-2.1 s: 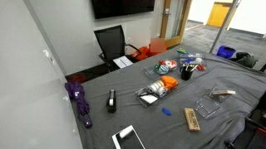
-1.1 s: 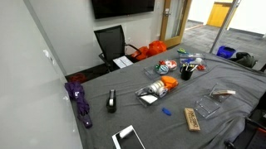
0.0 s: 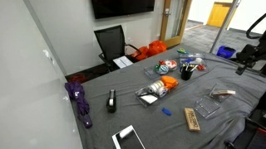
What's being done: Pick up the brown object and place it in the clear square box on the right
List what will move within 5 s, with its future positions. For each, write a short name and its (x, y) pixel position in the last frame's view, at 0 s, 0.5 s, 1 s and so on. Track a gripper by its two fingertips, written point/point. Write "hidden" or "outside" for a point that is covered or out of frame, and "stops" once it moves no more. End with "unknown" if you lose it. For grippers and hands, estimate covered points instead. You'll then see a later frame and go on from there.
gripper: (262, 74)/(241, 72) (245, 86)/(225, 84) (236, 95)/(216, 94) (235, 96)/(216, 95) (232, 101)/(213, 101) (219, 109)/(202, 108) (215, 118)/(198, 117) (209, 120)/(193, 120) (204, 124)/(189, 124) (202, 125)/(186, 126) (196, 126)/(187, 126)

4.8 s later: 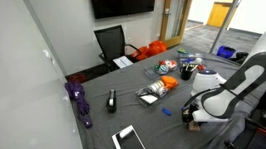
brown wooden block: (192, 119) (191, 119) (192, 116) (193, 112) (196, 107) (203, 99) (210, 90) (215, 81) (218, 77) (218, 76) (216, 78)
gripper: (198, 126)/(187, 126) (196, 126)/(187, 126) (196, 122)/(187, 122) (198, 119)/(188, 118) (200, 115)/(190, 114) (206, 109)/(196, 107) (213, 98)/(203, 96) (219, 88)/(208, 86) (222, 83)/(212, 80) stops

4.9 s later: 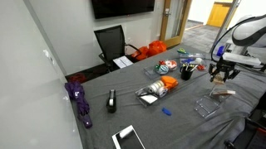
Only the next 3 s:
brown wooden block: (218, 77) (209, 84) (200, 91) stops

